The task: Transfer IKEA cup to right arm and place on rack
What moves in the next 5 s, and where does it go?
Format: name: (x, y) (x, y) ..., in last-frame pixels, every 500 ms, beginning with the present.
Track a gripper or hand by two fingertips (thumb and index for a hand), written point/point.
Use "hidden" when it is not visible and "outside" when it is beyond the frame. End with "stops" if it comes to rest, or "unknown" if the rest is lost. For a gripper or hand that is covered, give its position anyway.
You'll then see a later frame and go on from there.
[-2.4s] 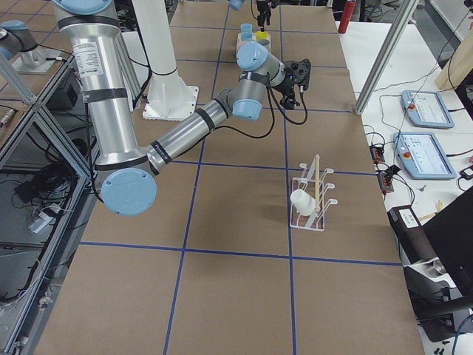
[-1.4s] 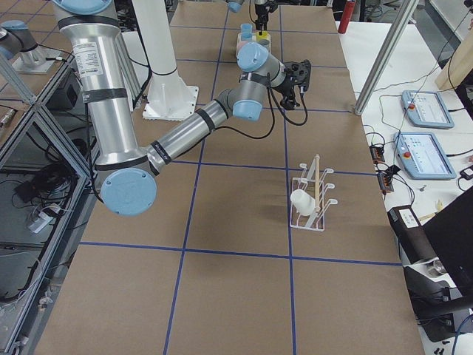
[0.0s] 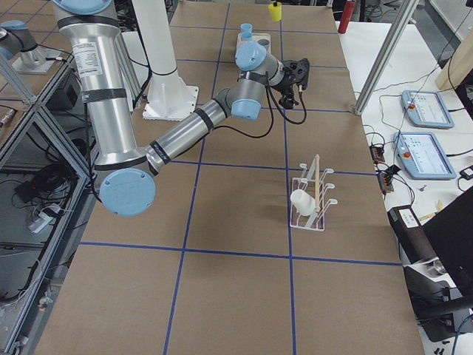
yellow cup: (275, 12) (285, 12) (295, 13) (294, 18) (290, 23) (290, 27) (290, 30) (290, 34) (288, 38) (286, 41) (285, 43)
robot's left gripper: (276, 6)/(276, 6) (290, 0)/(290, 0) (295, 8)/(296, 8) (291, 22)/(291, 22) (284, 27)/(284, 26) (278, 32)/(279, 32) (282, 37)/(283, 37) (285, 40)/(285, 39) (282, 43)/(282, 43) (280, 46)/(280, 45) (278, 47)/(278, 46)
robot's right gripper: (300, 79)/(297, 103) (300, 79)/(297, 102) (301, 72)/(297, 96) (304, 62)/(298, 86) (303, 49)/(296, 73) (297, 42)/(290, 65) (289, 37)/(283, 59) stops

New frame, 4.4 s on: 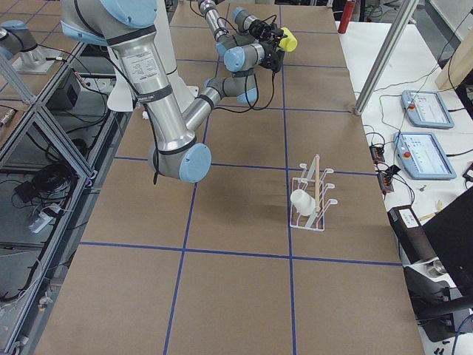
yellow cup: (287, 40) (285, 42) (284, 44) (282, 46) (281, 47) (281, 47) (280, 47) (283, 47) (296, 50) (314, 66) (326, 107)
robot's left gripper: (280, 45)/(280, 45) (278, 46)/(279, 46) (276, 48)/(276, 47) (274, 50)/(274, 49) (273, 50)/(273, 50) (273, 50)/(273, 50) (272, 51)/(272, 50) (268, 54)/(274, 41) (266, 55)/(275, 36) (269, 55)/(276, 35) (273, 58)/(278, 40)
robot's right gripper: (286, 36)/(281, 56) (287, 35)/(281, 56) (287, 36)/(282, 56) (287, 36)/(282, 56) (287, 36)/(282, 56) (288, 36)/(282, 56) (288, 39)/(283, 55) (290, 41)/(286, 55) (304, 38)/(300, 54) (319, 57)/(318, 74) (338, 100)/(338, 116)

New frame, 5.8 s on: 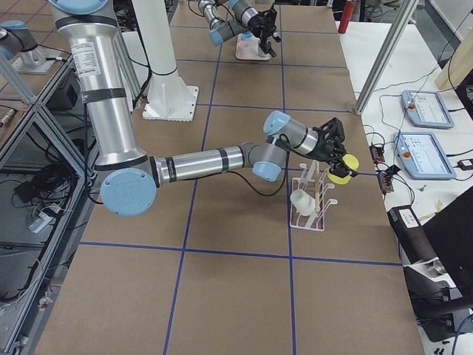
yellow cup: (343, 169) (343, 180) (343, 190) (338, 199) (332, 206) stops
robot's left gripper: (276, 55)/(280, 41) (276, 56)/(280, 42) (276, 56)/(279, 42) (275, 56)/(279, 43) (275, 56)/(279, 42) (275, 53)/(279, 39) (280, 41)/(284, 29) (282, 26)/(283, 23) (276, 19)/(273, 22) (271, 9)/(266, 14) (267, 9)/(262, 15)
robot's right gripper: (355, 166)/(358, 180) (358, 180)/(362, 194) (352, 184)/(356, 197) (347, 190)/(351, 204) (342, 187)/(348, 206) (343, 178)/(350, 199) (346, 150)/(352, 173) (336, 103)/(337, 127) (319, 74)/(318, 98) (307, 62)/(305, 84) (302, 59)/(300, 81)

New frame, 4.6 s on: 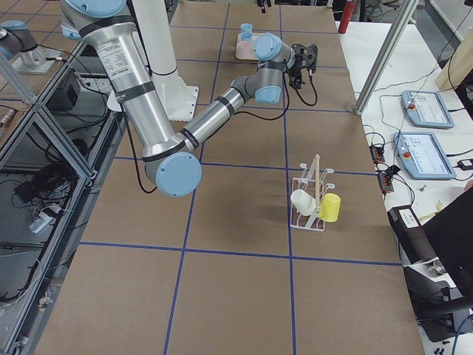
light blue cup: (246, 30) (246, 30) (246, 30) (246, 30) (246, 30) (246, 30) (246, 30) (246, 30) (246, 30) (259, 22) (275, 12)
black bottle: hidden hidden (435, 107) (407, 109) (380, 111) (373, 111) stops
human hand: outside outside (436, 115)/(437, 102) (408, 116)/(409, 104) (381, 117)/(381, 105) (375, 116)/(376, 105) (375, 115)/(377, 103) outside outside outside outside
robot's left gripper: (270, 7)/(265, 13) (266, 10)/(260, 16) (261, 12)/(254, 19) (259, 15)/(252, 21) (258, 15)/(251, 21) (256, 19)/(249, 24) (254, 22)/(249, 26) (252, 25)/(249, 27) (250, 27)/(249, 27) (253, 18)/(253, 18) (274, 6)/(274, 6)

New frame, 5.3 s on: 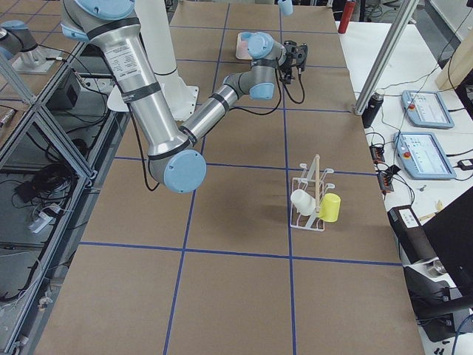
light blue cup: (285, 6) (290, 9) (295, 11) (296, 16) (293, 22) (291, 25) (289, 27) (286, 32) (284, 35) stops
robot's left gripper: (285, 1)/(285, 1) outside (294, 6)/(294, 5) (290, 23)/(290, 23) (285, 29)/(285, 28) (283, 32)/(283, 32) (281, 31)/(281, 31) (276, 37)/(276, 37) (274, 39)/(275, 39) (273, 40)/(273, 40) (273, 43)/(273, 42)
robot's right gripper: (297, 55)/(293, 77) (297, 51)/(293, 74) (293, 41)/(288, 63) (287, 30)/(281, 52) (285, 27)/(280, 48) (286, 22)/(280, 43) (287, 22)/(281, 43) (287, 24)/(282, 45) stops

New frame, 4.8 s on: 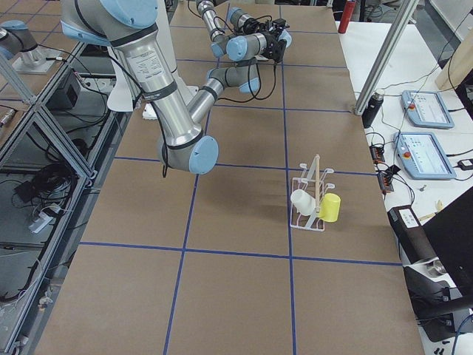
light blue cup: (282, 37) (282, 37) (283, 37) (291, 37) (299, 40) (308, 76) (316, 113) (315, 141) (307, 163) (306, 168) (306, 171)
robot's left gripper: (273, 42)/(273, 41) (273, 43)/(273, 43) (270, 46)/(275, 39) (266, 51)/(277, 32) (266, 51)/(276, 32) (268, 53)/(275, 34) (270, 58)/(274, 41) (272, 59)/(274, 46) stops
robot's right gripper: (288, 26)/(282, 47) (288, 27)/(283, 47) (289, 32)/(285, 46) (291, 31)/(287, 46) (307, 31)/(303, 47) (325, 43)/(322, 60) (328, 96)/(328, 112) (323, 136)/(323, 150) (315, 154)/(314, 167) (313, 164)/(312, 176) (315, 162)/(315, 174)

